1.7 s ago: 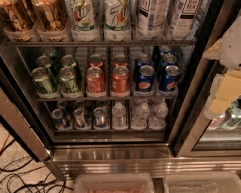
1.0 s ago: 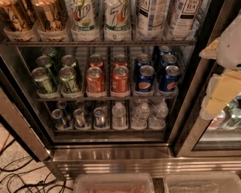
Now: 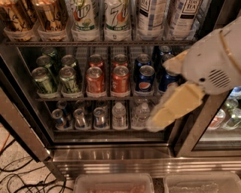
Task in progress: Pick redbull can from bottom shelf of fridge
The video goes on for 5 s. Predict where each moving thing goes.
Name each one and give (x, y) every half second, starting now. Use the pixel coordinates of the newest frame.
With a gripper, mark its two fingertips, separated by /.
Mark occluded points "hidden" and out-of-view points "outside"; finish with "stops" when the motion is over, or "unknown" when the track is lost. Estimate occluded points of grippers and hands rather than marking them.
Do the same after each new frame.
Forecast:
robot gripper: (163, 65)/(149, 129) (140, 63)/(114, 125) (136, 67)/(107, 126) (141, 72)/(114, 130) (147, 78)/(122, 133) (146, 82)/(122, 135) (145, 86)/(122, 137) (135, 102)/(106, 146) (129, 116)/(96, 154) (117, 123)/(81, 159) (96, 123)/(57, 161)

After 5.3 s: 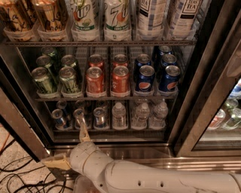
robot gripper: (82, 122)/(42, 161) (84, 126)/(44, 164) (85, 130)/(46, 166) (82, 134)/(44, 172) (83, 139)/(46, 174) (88, 135)/(53, 166) (86, 131)/(53, 160) (85, 131)/(54, 158) (80, 133)/(58, 153) (79, 132)/(59, 149) (77, 131)/(60, 145)

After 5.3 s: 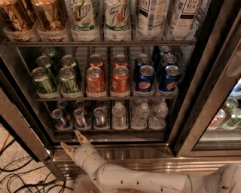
blue and silver Red Bull can: (60, 119) (60, 119) (60, 119) (60, 119) (60, 119) (59, 119) (58, 119) (58, 120) (59, 120) (58, 121) (54, 122)
blue and silver Red Bull can: (81, 118) (83, 118) (85, 118) (86, 118) (85, 118) (82, 118) stops
blue and silver Red Bull can: (64, 110) (64, 110) (64, 110) (64, 110) (63, 110) (58, 110) (57, 110) (57, 110) (58, 110) (63, 110) (63, 110)
robot gripper: (76, 130)/(61, 143) (74, 125)/(59, 138) (72, 119)/(57, 132) (70, 115)/(55, 129) (67, 114)/(52, 128) (65, 114)/(49, 130) (64, 114)/(51, 126) (64, 114)/(52, 125) (64, 115)/(53, 125) (63, 114)/(51, 126) (59, 114)/(47, 127)

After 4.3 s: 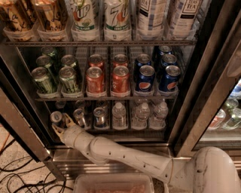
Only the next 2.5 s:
blue and silver Red Bull can: (59, 121) (55, 122) (54, 125) (55, 132) (59, 141) (63, 151)
robot gripper: (64, 114)/(53, 125) (60, 114)/(49, 127) (57, 118)/(46, 132) (57, 124)/(46, 139) (62, 135)/(50, 152) (67, 146)/(55, 163)

